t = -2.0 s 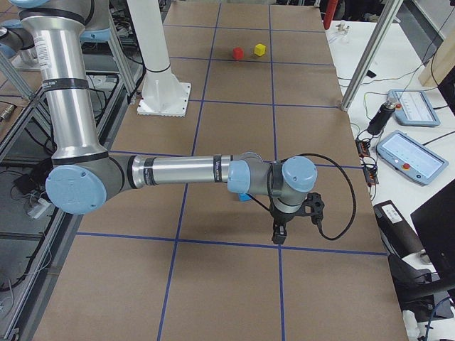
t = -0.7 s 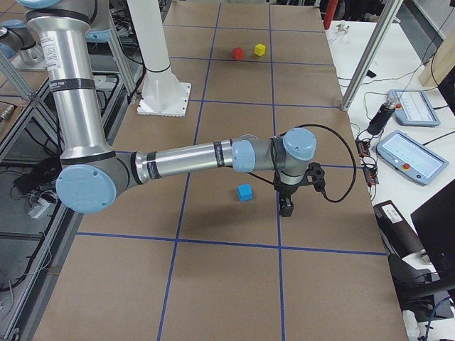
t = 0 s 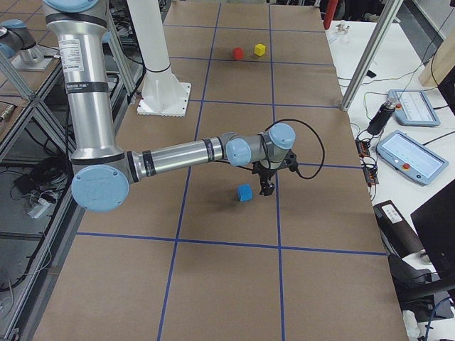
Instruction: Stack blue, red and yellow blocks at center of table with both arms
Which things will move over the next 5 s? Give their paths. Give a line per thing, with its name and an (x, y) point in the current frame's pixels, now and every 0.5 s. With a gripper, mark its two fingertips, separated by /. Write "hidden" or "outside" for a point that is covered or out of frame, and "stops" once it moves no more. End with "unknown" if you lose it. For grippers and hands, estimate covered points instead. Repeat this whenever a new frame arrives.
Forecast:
blue block: (245, 193) (245, 193) (245, 193) (245, 192) (260, 162) (276, 133) (277, 113) (269, 100) stops
robot's right gripper: (254, 174)/(262, 193) (246, 177)/(253, 194) (241, 182)/(248, 200) (239, 188)/(244, 203) (244, 183)/(248, 193) (270, 139)/(273, 148) (275, 99)/(276, 106) (265, 96)/(266, 102) (263, 94)/(264, 100) (263, 97)/(264, 103) (264, 93)/(266, 103)

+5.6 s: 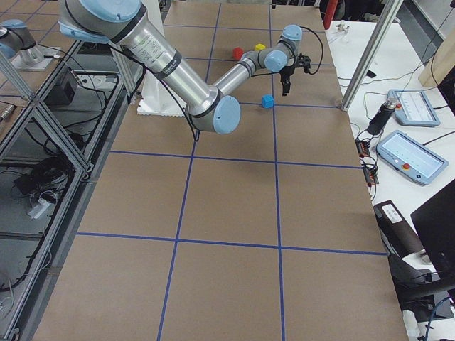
red block: (238, 53) (238, 53) (238, 53) (238, 53) (238, 53) (238, 53) (238, 53) (244, 60) (252, 70) (260, 78) (264, 83)
robot's left gripper: (275, 0)/(274, 7) (266, 9)/(270, 15) (250, 27)/(256, 32) (241, 40)/(247, 46) (238, 44)/(243, 51) (237, 47)/(242, 54) (237, 50)/(241, 55) (238, 50)/(241, 54) (248, 58)/(249, 64) (262, 80)/(263, 86) (268, 88)/(270, 93)
robot's right gripper: (282, 83)/(284, 95) (296, 96)/(299, 110) (298, 102)/(300, 117) (297, 105)/(300, 119) (297, 105)/(299, 120) (296, 107)/(299, 121) (296, 108)/(298, 122) (296, 108)/(298, 122) (296, 109)/(298, 123) (296, 110)/(298, 124) (299, 119)/(303, 134)

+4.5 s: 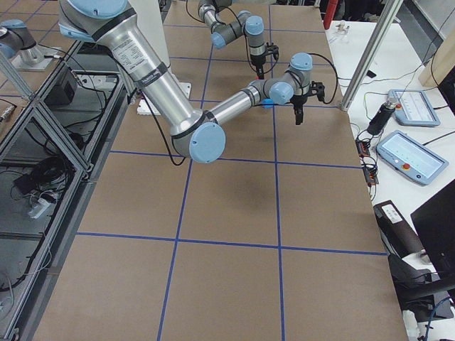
red block: (259, 78) (264, 83) (268, 88) (272, 93) stops
robot's left gripper: (261, 79)/(262, 85) (268, 88)/(269, 94) (273, 88)/(275, 94) (271, 88)/(275, 94) (270, 88)/(273, 94) (270, 88)/(273, 94) (269, 89)/(273, 94) (269, 89)/(273, 95) (268, 84)/(274, 95) (272, 66)/(277, 76) (268, 35)/(272, 45)
robot's right gripper: (296, 109)/(298, 124) (299, 118)/(302, 133) (302, 131)/(307, 147) (303, 134)/(309, 150) stops

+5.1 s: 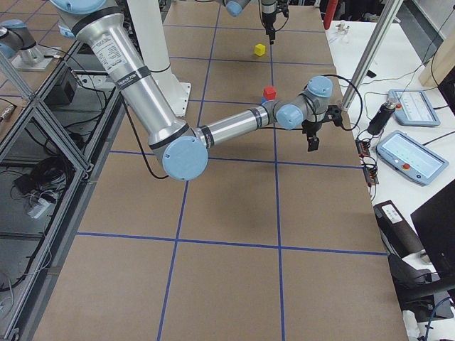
yellow block: (260, 50) (260, 50) (260, 50) (260, 50) (260, 50) (260, 50) (260, 50) (262, 49) (264, 48) (270, 50) (274, 59)
robot's left gripper: (268, 31)/(270, 40) (269, 31)/(264, 40) (266, 37)/(260, 44) (265, 40)/(259, 47) (264, 42)/(258, 49) (265, 45)/(259, 51) (264, 46)/(258, 52) (260, 49)/(256, 52) (264, 46)/(261, 50) (272, 46)/(271, 51) (272, 57)/(274, 62)

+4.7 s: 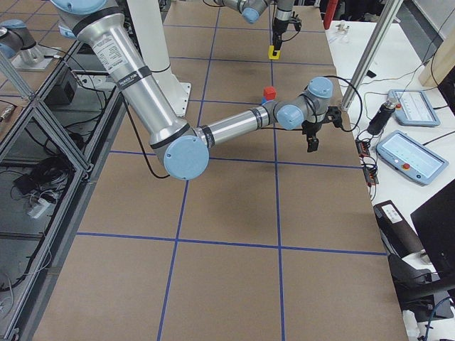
yellow block: (274, 53) (274, 65) (273, 77) (270, 85) stops
robot's left gripper: (273, 50)/(274, 55) (272, 64)/(275, 69) (272, 75)/(275, 81) (269, 81)/(272, 87) (268, 82)/(271, 88) (268, 83)/(271, 89) (268, 82)/(272, 88) (269, 82)/(272, 88) (269, 79)/(275, 89) (272, 74)/(278, 84) (269, 45)/(273, 53)
robot's right gripper: (305, 134)/(310, 151) (305, 134)/(310, 150) (305, 134)/(310, 150) (304, 135)/(310, 151) (304, 135)/(309, 151) (304, 135)/(309, 151) (304, 135)/(309, 152) (304, 136)/(309, 153) (303, 137)/(309, 153) (305, 136)/(310, 153) (306, 149)/(311, 167)

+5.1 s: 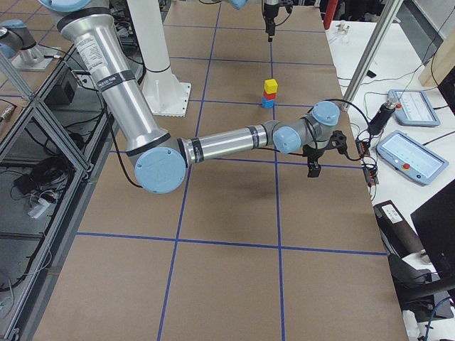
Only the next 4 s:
robot's left gripper: (268, 33)/(270, 42) (272, 1)/(271, 10) outside outside stops
robot's right gripper: (305, 156)/(310, 175) (293, 195)/(297, 217) (286, 220)/(289, 244) (278, 215)/(279, 239) (275, 216)/(274, 240) (281, 213)/(280, 238) stops

